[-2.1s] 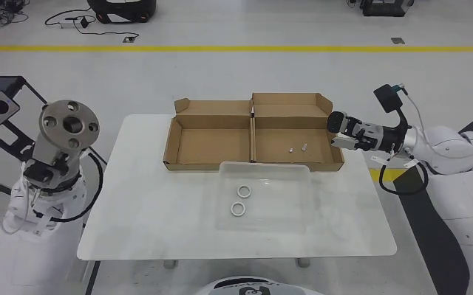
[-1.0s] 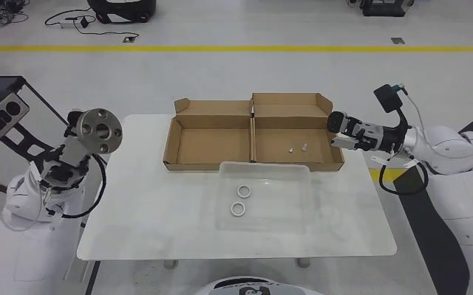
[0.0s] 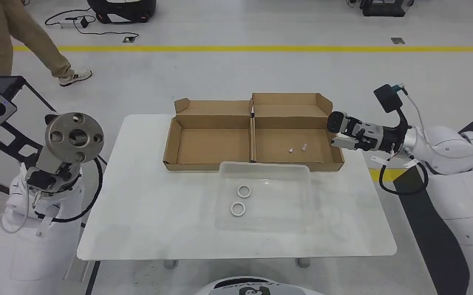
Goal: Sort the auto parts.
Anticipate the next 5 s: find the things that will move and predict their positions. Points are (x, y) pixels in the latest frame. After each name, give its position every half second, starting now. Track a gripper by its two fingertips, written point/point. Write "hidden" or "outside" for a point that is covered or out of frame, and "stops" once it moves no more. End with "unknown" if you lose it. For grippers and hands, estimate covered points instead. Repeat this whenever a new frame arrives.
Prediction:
metal flange hub: (75, 138) (129, 135) (179, 131) (210, 126) (241, 121) (258, 119) (245, 125) (238, 133) (234, 141) (234, 146) (234, 147)
robot's left gripper: (75, 125)/(62, 141) (131, 123)/(124, 135) (178, 117)/(176, 128) (220, 98)/(222, 106) (241, 117)/(244, 125) (256, 114)/(259, 121) (241, 121)/(244, 127) (235, 129)/(238, 134) (233, 138)/(235, 143) (233, 141)/(235, 147) (225, 120)/(236, 152)

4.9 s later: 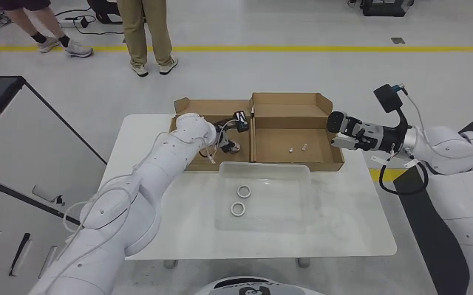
robot's left gripper: (226, 125)/(236, 153) (228, 106)/(238, 141) (240, 111)/(243, 149) (247, 135)/(249, 179) (248, 160)/(249, 206) (252, 159)/(249, 206) (258, 167)/(251, 213) (258, 182)/(253, 204) (251, 178)/(245, 198) (249, 177)/(243, 196) (248, 176)/(242, 194)

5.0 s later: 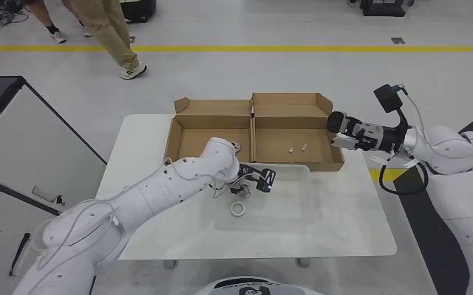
white ring: (244, 192) (242, 195) (242, 195) (242, 195) (246, 193) (253, 191) (253, 174) (252, 153) (231, 134) (196, 117) (161, 100)
robot's left gripper: (248, 176)/(242, 194) (248, 181)/(241, 200) (247, 181)/(241, 195) (246, 184)/(241, 196) (244, 188)/(242, 194) (253, 186)/(253, 186) (264, 179)/(263, 180) (264, 153)/(264, 154) (249, 109)/(249, 110) (229, 92)/(229, 93) (184, 81)/(184, 82)

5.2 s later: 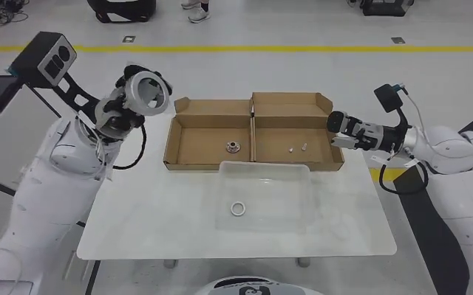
white ring: (147, 93) (149, 110) (137, 122) (88, 122) (92, 127) (110, 125) (110, 119) (143, 107) (177, 96) (219, 93) (231, 115)
robot's left gripper: (158, 78)/(157, 79) (127, 87)/(127, 88) (155, 108)/(155, 109) (90, 100)/(88, 102) (118, 112)/(117, 114) (115, 105)/(115, 107) (110, 105)/(109, 106) (111, 104)/(110, 105) (184, 85)/(184, 86) (228, 84)/(228, 85) (233, 111)/(233, 112)

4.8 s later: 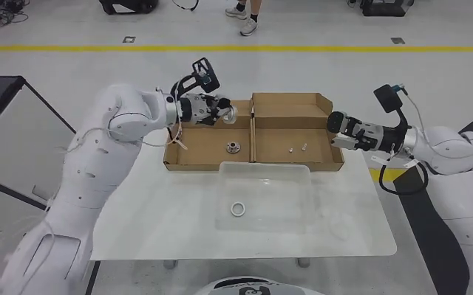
white ring: (230, 114) (232, 117) (222, 128) (217, 138) (214, 145) (213, 145) (214, 148) (214, 149) (214, 149) hidden hidden
robot's left gripper: (229, 108)/(230, 109) (231, 111)/(231, 112) (220, 123)/(220, 124) (216, 134)/(216, 134) (212, 141)/(212, 141) (210, 133)/(214, 150) (210, 108)/(219, 141) (230, 104)/(229, 143) (244, 134)/(239, 176) (237, 158)/(230, 203) (243, 165)/(236, 209)

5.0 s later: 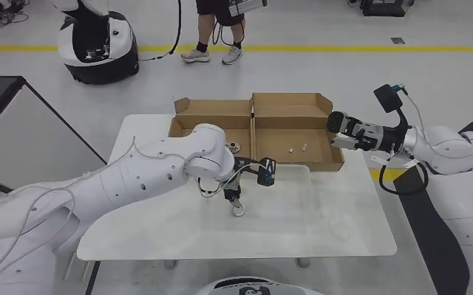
white ring: (238, 209) (238, 209) (238, 209) (238, 209) (238, 209) (238, 209) (238, 209) (239, 204) (249, 183) (257, 156) (251, 134)
robot's left gripper: (243, 165)/(236, 209) (241, 172)/(235, 211) (237, 180)/(233, 210) (237, 188)/(234, 210) (238, 191)/(235, 210) (238, 193)/(235, 210) (239, 195)/(236, 210) (238, 200)/(238, 201) (251, 178)/(250, 179) (260, 149)/(260, 150) (250, 124)/(251, 125)

